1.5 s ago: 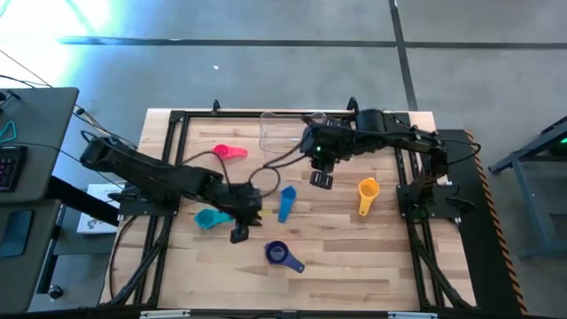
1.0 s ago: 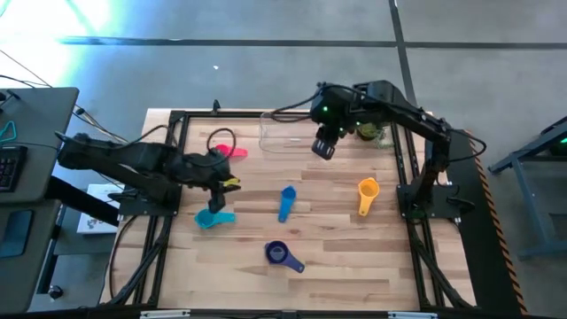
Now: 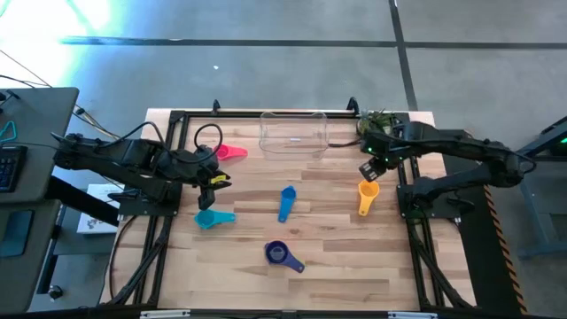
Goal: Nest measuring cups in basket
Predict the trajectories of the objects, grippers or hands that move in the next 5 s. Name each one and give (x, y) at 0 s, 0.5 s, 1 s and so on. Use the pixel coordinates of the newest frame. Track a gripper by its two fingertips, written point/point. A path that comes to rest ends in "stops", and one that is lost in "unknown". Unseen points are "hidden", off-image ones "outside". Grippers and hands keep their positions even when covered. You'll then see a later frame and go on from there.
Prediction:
yellow measuring cup: (368, 194) (368, 194) (368, 194) (368, 194) (368, 194) (368, 194) (368, 194) (368, 195) (351, 195) (319, 192) (292, 192)
robot's left gripper: (230, 179)/(231, 184) (228, 161)/(230, 166) (223, 135)/(226, 139) (223, 136)/(227, 139) (223, 136)/(227, 139) (223, 136)/(227, 139) (223, 136)/(227, 139) (223, 136)/(227, 139) (227, 148)/(229, 152) (222, 164)/(223, 168) (220, 173)/(222, 176)
robot's right gripper: (376, 168)/(381, 164) (358, 184)/(368, 181) (350, 196)/(356, 194) (357, 190)/(364, 188) (359, 192)/(367, 188) (359, 194)/(366, 191) (360, 194)/(363, 192) (361, 195)/(362, 195) (342, 194)/(342, 194) (317, 197)/(318, 197) (288, 199)/(288, 199)

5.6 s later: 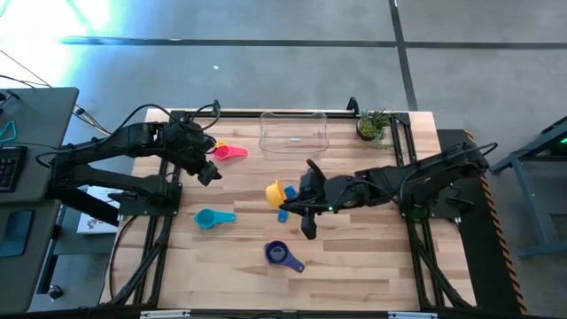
yellow measuring cup: (279, 197) (268, 217) (276, 235) (283, 253) stops
robot's right gripper: (280, 206)/(280, 206) (269, 224)/(269, 224) (271, 245)/(271, 244) (276, 257)/(276, 257) (280, 261)/(280, 261) (280, 260)/(280, 260) (280, 260)/(281, 258) (281, 261)/(281, 257) (283, 267)/(285, 259) (287, 287)/(290, 280) (278, 288)/(283, 283)

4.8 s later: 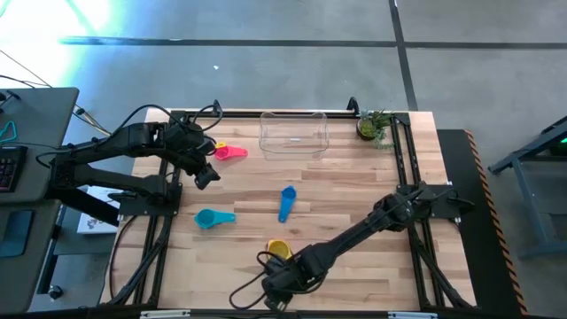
robot's left gripper: (217, 175)/(219, 178) (217, 175)/(219, 178) (217, 175)/(219, 178) (217, 175)/(219, 178) (208, 176)/(210, 180) (203, 177)/(205, 179) (202, 184)/(204, 186) (195, 203)/(196, 206) (195, 219)/(195, 223) (198, 224)/(197, 229) (196, 225)/(195, 231)
robot's right gripper: (281, 294)/(285, 287) (280, 281)/(286, 277) (291, 276)/(296, 271) (287, 275)/(293, 270) (277, 244)/(283, 240) (289, 207)/(293, 201) (306, 163)/(310, 156) (323, 131)/(327, 125) (326, 126)/(330, 120) stops

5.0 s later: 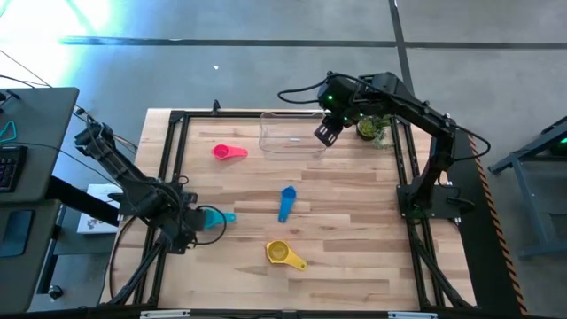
teal measuring cup: (213, 218) (213, 218) (213, 218) (213, 218) (213, 218) (213, 216) (225, 217) (245, 212) (265, 216) (278, 232) (282, 247)
robot's left gripper: (196, 225)/(195, 231) (199, 224)/(198, 229) (204, 223)/(203, 228) (202, 225)/(201, 230) (204, 223)/(202, 228) (205, 227)/(205, 227) (213, 230)/(213, 230) (233, 219)/(233, 219) (255, 225)/(255, 225) (264, 240)/(264, 240) (270, 255)/(270, 255)
robot's right gripper: (326, 126)/(331, 121) (326, 126)/(331, 121) (325, 126)/(330, 120) (325, 126)/(330, 120) (325, 126)/(330, 120) (325, 126)/(330, 120) (322, 132)/(327, 128) (319, 145)/(324, 140) (318, 138)/(324, 135) (319, 130)/(326, 128) (319, 129)/(326, 128)

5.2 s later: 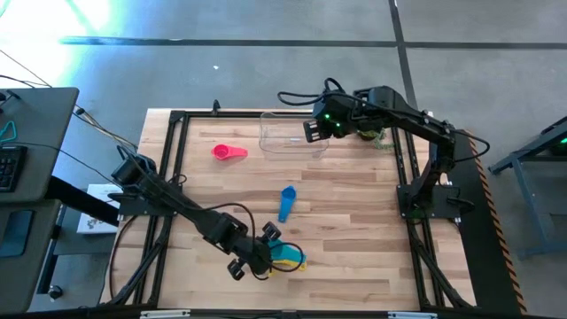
robot's left gripper: (269, 257)/(269, 257) (270, 259)/(270, 259) (272, 258)/(272, 258) (272, 256)/(271, 258) (272, 258)/(269, 261) (272, 254)/(269, 259) (256, 241)/(253, 246) (239, 225)/(237, 231) (226, 213)/(224, 219) (221, 211)/(219, 216) (222, 208)/(221, 214)
robot's right gripper: (319, 129)/(326, 128) (318, 131)/(325, 129) (318, 131)/(325, 130) (318, 132)/(325, 130) (318, 132)/(325, 130) (318, 133)/(325, 131) (315, 161)/(322, 158) (321, 198)/(328, 195) (318, 227)/(324, 223) (310, 239)/(315, 236) (306, 245)/(312, 242)

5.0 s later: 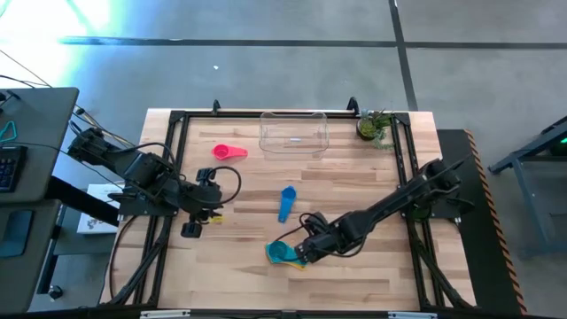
robot's left gripper: (222, 208)/(221, 214) (223, 207)/(222, 213) (224, 206)/(222, 212) (224, 205)/(223, 211) (228, 190)/(228, 196) (222, 169)/(223, 174) (216, 161)/(218, 165) (219, 157)/(221, 161) (220, 157)/(222, 161) stops
robot's right gripper: (306, 245)/(312, 242) (305, 254)/(311, 251) (305, 259)/(311, 255) (305, 257)/(310, 254) (299, 235)/(304, 232) (303, 191)/(308, 187) (314, 173)/(317, 169) (317, 160)/(321, 157) (319, 154)/(323, 152) stops

